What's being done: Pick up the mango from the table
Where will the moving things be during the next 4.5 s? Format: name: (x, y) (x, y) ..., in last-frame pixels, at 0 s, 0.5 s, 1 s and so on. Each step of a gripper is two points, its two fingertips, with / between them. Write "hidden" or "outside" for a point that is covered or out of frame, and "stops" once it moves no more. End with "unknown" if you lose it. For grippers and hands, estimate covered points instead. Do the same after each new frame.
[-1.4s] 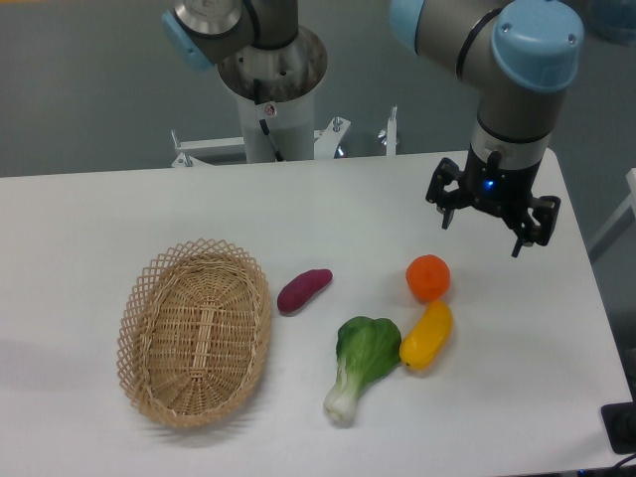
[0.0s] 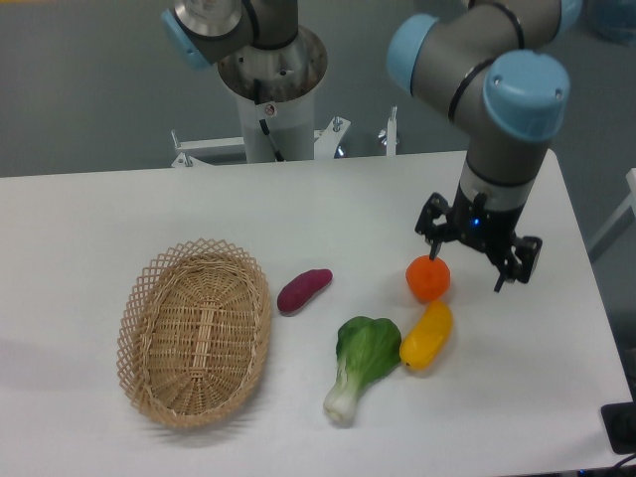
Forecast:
yellow mango: (426, 336) (426, 336) (426, 336) (426, 336) (426, 337) (425, 338) (437, 336) (441, 326) (394, 312) (366, 312)
gripper: (495, 281)/(435, 252) (485, 326)/(431, 298) (462, 338)/(413, 309) (450, 342)/(405, 314) (443, 349)/(398, 321) (435, 347)/(411, 332) (456, 344)/(432, 328) (464, 334)/(432, 321) (409, 318)/(374, 308) (385, 320)/(349, 310)

